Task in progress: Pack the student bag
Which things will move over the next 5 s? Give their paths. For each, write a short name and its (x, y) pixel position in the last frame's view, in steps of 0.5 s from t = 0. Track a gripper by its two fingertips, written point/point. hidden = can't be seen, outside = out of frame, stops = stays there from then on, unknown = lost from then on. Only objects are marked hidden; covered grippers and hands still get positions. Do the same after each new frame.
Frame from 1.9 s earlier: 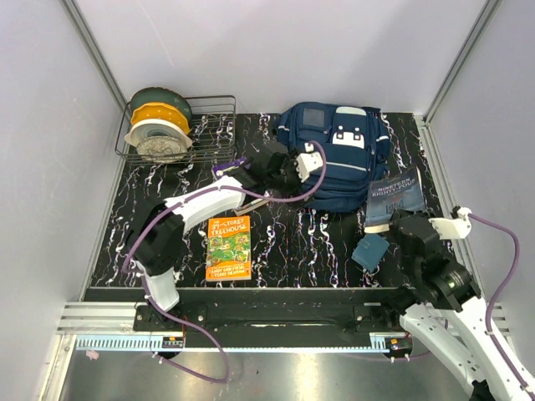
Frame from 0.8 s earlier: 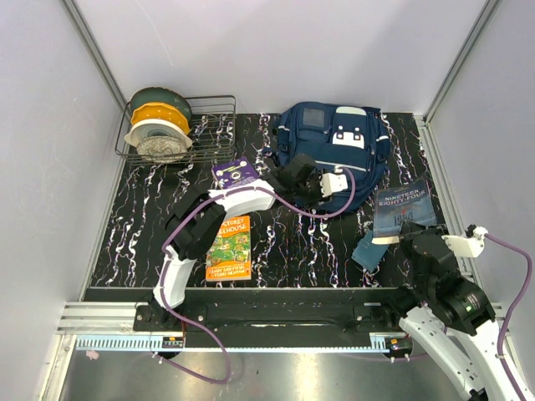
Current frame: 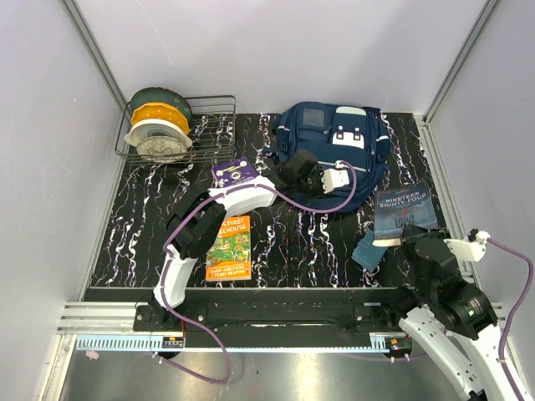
navy blue backpack: (333, 155) (333, 159) (332, 169) (331, 185) (331, 193) (330, 197) (328, 199) (326, 201) (323, 203) (329, 198) (336, 190)
dark blue Nineteen Eighty-Four book: (405, 214) (397, 218) (363, 216) (339, 206) (339, 194) (332, 188) (324, 183) (319, 180) (319, 187) (327, 186) (337, 183)
left gripper: (313, 200)/(318, 198) (318, 174)/(323, 172) (315, 169)/(320, 168) (318, 170)/(323, 168) (319, 178)/(324, 176) (318, 181)/(323, 179) (316, 183)/(321, 182) (312, 183)/(317, 182) (307, 177)/(312, 175) (302, 174)/(307, 173) (296, 173)/(301, 172)
right gripper: (406, 225)/(405, 233) (400, 228)/(400, 237) (369, 227)/(373, 236) (346, 217)/(350, 226) (344, 206)/(345, 214) (338, 198)/(339, 207) (331, 192)/(332, 201) (326, 188)/(328, 198) (320, 187)/(329, 207) (332, 192)/(340, 211) (348, 198)/(354, 213)

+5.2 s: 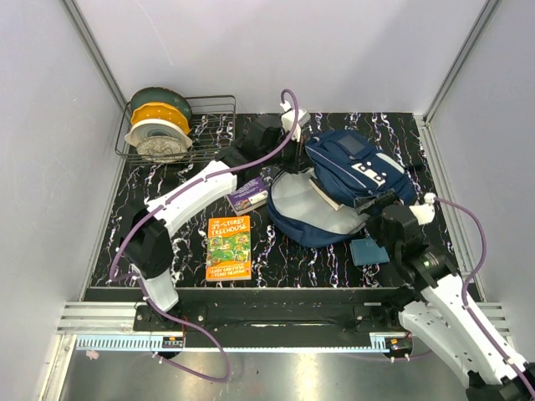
navy blue backpack: (339, 187) (332, 185) (325, 182) (319, 180) (316, 180) stops
dark blue Nineteen Eighty-Four book: (341, 181) (333, 177) (324, 172) (318, 169) hidden hidden hidden hidden hidden hidden hidden
left gripper: (294, 172)/(299, 171) (300, 175)/(311, 174) (305, 178)/(322, 177) (306, 181)/(327, 180) (291, 179)/(312, 174) (261, 171)/(279, 158) (242, 183)/(253, 174) (229, 193)/(237, 188) (226, 193)/(234, 188) (222, 192)/(227, 188) (216, 198)/(222, 193)
right gripper: (354, 200)/(359, 214) (363, 192)/(368, 206) (372, 183)/(376, 199) (381, 174)/(383, 191) (378, 165)/(381, 184) (342, 165)/(353, 181) (297, 174)/(312, 187) (266, 184)/(282, 196) (271, 194)/(288, 206) (271, 198)/(289, 210) (257, 190)/(274, 201)

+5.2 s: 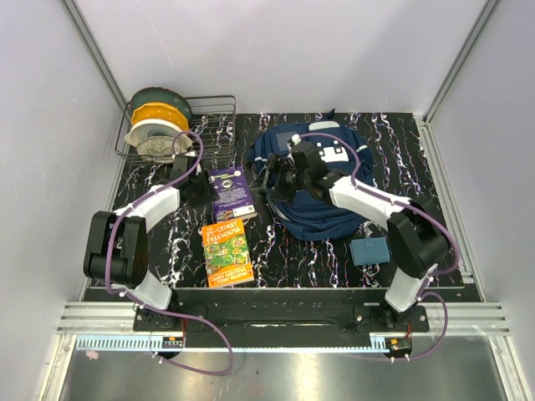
purple book: (232, 194) (232, 194) (232, 194) (232, 192) (232, 191) (231, 190) (231, 190) (235, 190) (238, 187) (240, 187) (239, 181)
left gripper: (213, 200)/(219, 195) (214, 205)/(224, 200) (217, 201)/(230, 195) (215, 198)/(224, 193) (213, 195)/(218, 191) (212, 194)/(218, 190) (214, 196)/(225, 190) (217, 197)/(225, 192) (219, 193)/(223, 189) (222, 188)/(226, 185) (221, 183)/(225, 179)
right gripper: (250, 186)/(267, 197) (241, 199)/(255, 206) (237, 200)/(254, 206) (236, 200)/(253, 206) (237, 200)/(252, 207) (245, 203)/(252, 208) (244, 199)/(252, 206) (246, 194)/(255, 201) (249, 194)/(256, 201) (243, 195)/(256, 202) (240, 188)/(255, 194)

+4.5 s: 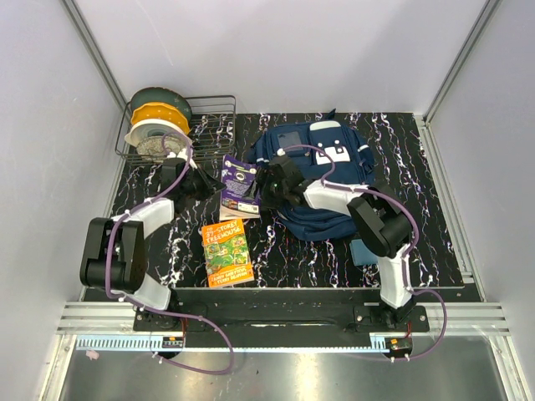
purple book: (240, 187) (239, 181) (240, 173) (239, 166) (239, 171) (240, 179) (240, 180) (238, 174) (239, 163) (250, 162) (255, 161)
left gripper: (222, 189)/(227, 185) (221, 183)/(225, 180) (220, 176)/(225, 173) (219, 171)/(224, 168) (221, 172)/(231, 166) (228, 169)/(237, 163) (236, 166)/(242, 162) (230, 160)/(237, 156) (227, 150)/(233, 145) (235, 149)/(242, 144) (240, 148)/(247, 143)
right gripper: (243, 195)/(256, 202) (240, 189)/(255, 195) (240, 180)/(254, 186) (247, 177)/(253, 182) (250, 178)/(255, 183) (250, 185)/(255, 189) (250, 189)/(255, 192) (261, 188)/(267, 194) (270, 184)/(278, 193) (267, 182)/(274, 190) (265, 179)/(272, 187)

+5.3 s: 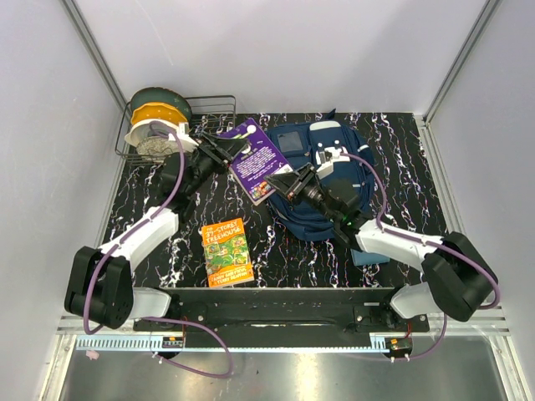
purple book: (256, 160) (341, 170) (402, 186) (414, 196) (414, 199) (412, 202) (402, 203) (384, 201) (351, 189) (329, 178) (311, 166)
left gripper: (242, 147)/(249, 142) (270, 188)/(288, 173) (309, 229)/(328, 207) (321, 239)/(342, 220) (320, 235)/(336, 223) (318, 230)/(327, 225) (314, 204)/(320, 201) (308, 165)/(314, 162) (307, 164)/(312, 161) stops
right gripper: (265, 177)/(271, 185) (339, 186)/(340, 196) (392, 201)/(388, 211) (404, 210)/(399, 219) (404, 213)/(399, 223) (403, 216)/(398, 225) (395, 216)/(392, 226) (381, 214)/(381, 223) (351, 200)/(352, 209) (330, 189)/(332, 198) (313, 176)/(315, 185)

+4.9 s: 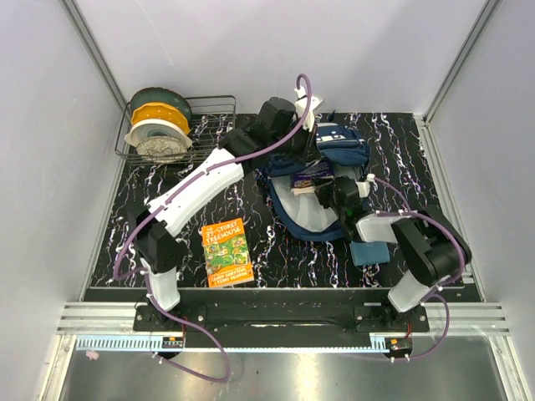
left gripper: (304, 165)/(310, 163) (301, 167)/(307, 164) (298, 167)/(304, 165) (283, 175)/(293, 167) (267, 182)/(282, 170) (246, 201)/(264, 190) (232, 221)/(248, 211) (218, 241)/(233, 231) (213, 246)/(227, 237) (213, 246)/(222, 240) (213, 247)/(221, 242)
right gripper: (313, 180)/(316, 189) (311, 172)/(315, 184) (309, 170)/(316, 190) (310, 194)/(323, 212) (310, 218)/(330, 233) (294, 231)/(314, 242) (272, 238)/(289, 246) (250, 246)/(264, 249) (244, 247)/(256, 250) stops

